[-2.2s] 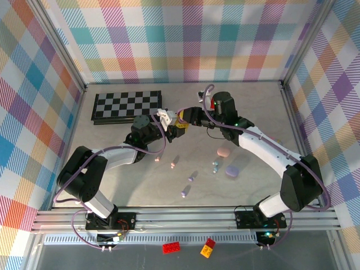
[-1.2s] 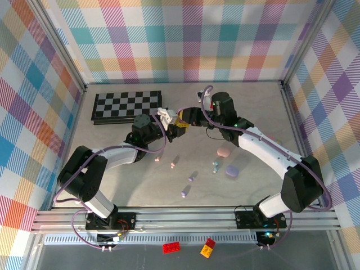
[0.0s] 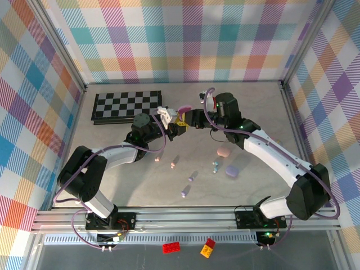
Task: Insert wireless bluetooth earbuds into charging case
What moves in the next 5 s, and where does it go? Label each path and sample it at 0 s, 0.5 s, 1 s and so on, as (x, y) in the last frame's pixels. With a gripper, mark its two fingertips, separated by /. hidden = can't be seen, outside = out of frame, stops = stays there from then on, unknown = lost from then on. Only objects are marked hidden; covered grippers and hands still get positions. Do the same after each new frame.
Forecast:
purple charging case: (184, 114) (185, 114) (185, 115) (185, 115) (184, 113) (186, 114) (192, 120) (195, 133) stops
robot's left gripper: (187, 116)/(190, 122) (187, 116)/(190, 122) (187, 116)/(190, 122) (186, 115)/(189, 121) (186, 112)/(190, 118) (186, 113)/(189, 119) (182, 113)/(191, 131) (173, 120)/(185, 137) (161, 123)/(175, 136) (143, 120)/(158, 132) (137, 138)/(149, 151)
robot's right gripper: (184, 113)/(188, 113) (185, 104)/(191, 102) (177, 99)/(185, 98) (189, 108)/(198, 108) (187, 110)/(192, 115) (186, 107)/(188, 110) (199, 114)/(200, 117) (196, 129)/(198, 131) (193, 127)/(201, 132) (197, 117)/(209, 120) (194, 120)/(207, 122)

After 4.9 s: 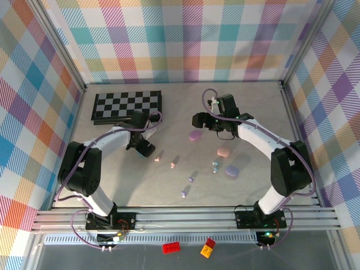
teal charging case: (143, 151) hidden hidden hidden hidden hidden (142, 147) (147, 139) (152, 134) (156, 130) (160, 127)
robot's left gripper: (137, 138)/(149, 150) (139, 143)/(149, 154) (138, 146)/(148, 156) (140, 146)/(146, 153) (142, 136)/(151, 144) (140, 144)/(147, 151) (141, 145)/(146, 150) (144, 135)/(151, 137) (155, 119)/(161, 117) (158, 117)/(164, 114) (158, 118)/(164, 116)
robot's right gripper: (195, 120)/(207, 122) (194, 121)/(206, 122) (194, 122)/(206, 123) (194, 125)/(206, 127) (193, 128)/(205, 127) (192, 127)/(205, 126) (192, 127)/(205, 126) (188, 129)/(200, 127) (171, 136)/(181, 128) (158, 130)/(167, 121) (158, 124)/(162, 120)

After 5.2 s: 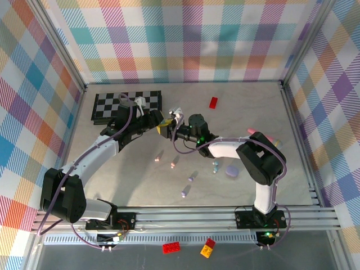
teal charging case: (161, 125) (169, 125) (179, 132) (182, 138) (185, 141) (185, 138) (185, 135) (186, 133) (189, 135) (193, 136) (194, 138)
robot's left gripper: (157, 118)/(163, 116) (160, 113)/(173, 115) (180, 131)/(184, 142) (182, 140)/(183, 145) (183, 141)/(184, 143) (184, 136)/(185, 137) (184, 135)/(185, 135) (183, 134)/(185, 134) (177, 127)/(185, 134) (179, 127)/(185, 144) (191, 137)/(191, 157)
robot's right gripper: (159, 123)/(161, 121) (168, 127)/(170, 125) (180, 139)/(181, 136) (184, 145)/(184, 142) (186, 147)/(186, 136) (184, 139)/(190, 121) (185, 135)/(189, 122) (187, 135)/(190, 126) (189, 135)/(191, 128) (195, 139)/(197, 132) (196, 145)/(197, 139)

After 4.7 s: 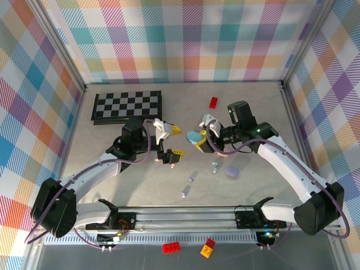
robot's left gripper: (182, 133)/(186, 153) (192, 137)/(193, 153) (193, 138)/(193, 151) (193, 139)/(193, 148) (193, 138)/(193, 148) (193, 138)/(193, 148) (193, 140)/(193, 147) (193, 139)/(193, 146) (193, 140)/(193, 147) (193, 141)/(193, 148) (192, 138)/(193, 145)
robot's right gripper: (197, 143)/(198, 136) (196, 146)/(197, 140) (196, 144)/(197, 138) (196, 145)/(197, 139) (195, 144)/(196, 139) (195, 144)/(196, 139) (196, 146)/(197, 135) (197, 143)/(201, 131) (199, 139)/(203, 125) (200, 132)/(207, 120) (204, 141)/(210, 125)

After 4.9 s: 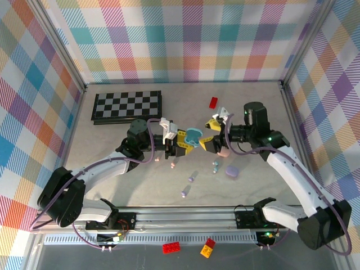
teal charging case: (193, 137) (190, 131) (188, 128) stops
robot's left gripper: (193, 139)/(193, 147) (189, 132)/(190, 138) (187, 130)/(189, 137) stops
robot's right gripper: (201, 138)/(207, 123) (213, 145)/(222, 136) (210, 160)/(220, 161) (209, 169)/(220, 171) (211, 166)/(219, 168) (209, 164)/(218, 165) (207, 163)/(216, 164) (207, 165)/(214, 165) (209, 168)/(213, 168) (209, 168)/(212, 168) (212, 164)/(215, 164)

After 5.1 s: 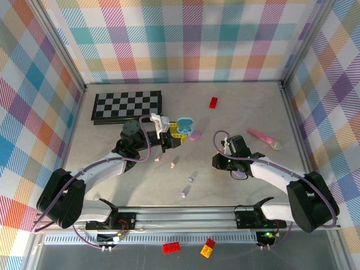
teal charging case: (184, 126) (184, 123) (189, 125) (193, 127) (193, 125) (193, 125) (189, 123) (184, 122) (183, 120) (182, 119) (181, 117)
robot's left gripper: (184, 128)/(186, 135) (184, 125)/(188, 131) (190, 128)/(194, 133) (195, 129)/(199, 135) (198, 127)/(202, 133) (198, 126)/(202, 131) (194, 126)/(198, 132) (184, 122)/(189, 128) (183, 122)/(187, 128) (181, 121)/(186, 126) (179, 119)/(183, 123)
robot's right gripper: (214, 161)/(217, 161) (220, 144)/(224, 145) (216, 135)/(220, 135) (199, 120)/(203, 121) (195, 121)/(198, 121) (193, 121)/(199, 121) (208, 123)/(215, 123) (218, 149)/(226, 151) (211, 155)/(219, 157) (208, 158)/(216, 161) (201, 160)/(208, 162)

